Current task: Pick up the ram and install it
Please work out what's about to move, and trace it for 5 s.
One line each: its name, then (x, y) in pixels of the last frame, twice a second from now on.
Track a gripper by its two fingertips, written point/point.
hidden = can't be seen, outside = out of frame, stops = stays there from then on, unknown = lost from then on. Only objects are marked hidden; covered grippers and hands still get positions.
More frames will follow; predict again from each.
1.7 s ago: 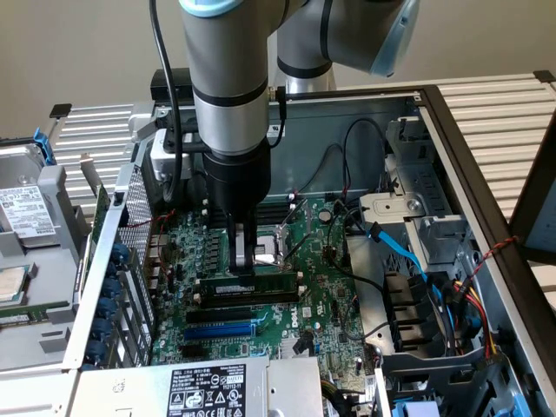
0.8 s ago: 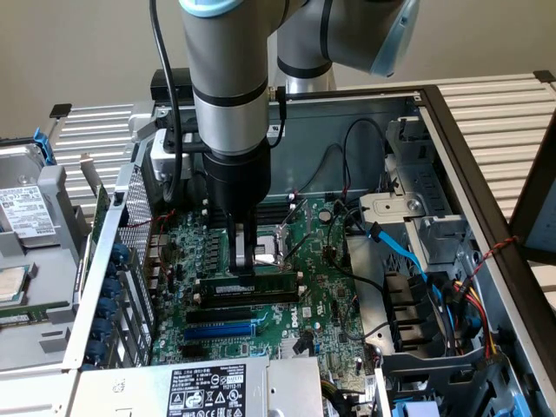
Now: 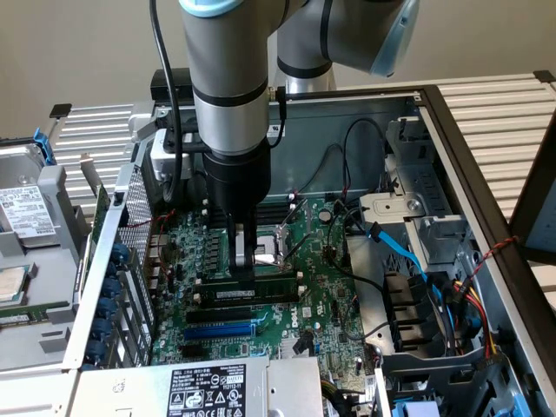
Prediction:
black robot gripper: (247, 288)/(247, 279) (247, 285)/(247, 276) (247, 282)/(247, 273) (247, 279)/(247, 270) (248, 278)/(248, 271) (249, 277)/(249, 271) stops

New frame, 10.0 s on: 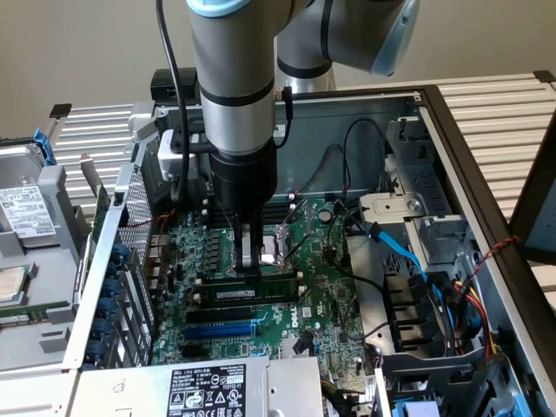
black robot gripper: (253, 286)/(253, 282) (253, 286)/(253, 282) (253, 286)/(253, 283) (254, 287)/(254, 284) (254, 288)/(254, 284) (254, 288)/(254, 284) (253, 286)/(253, 282) (252, 277)/(252, 274) (252, 273)/(252, 269) stops

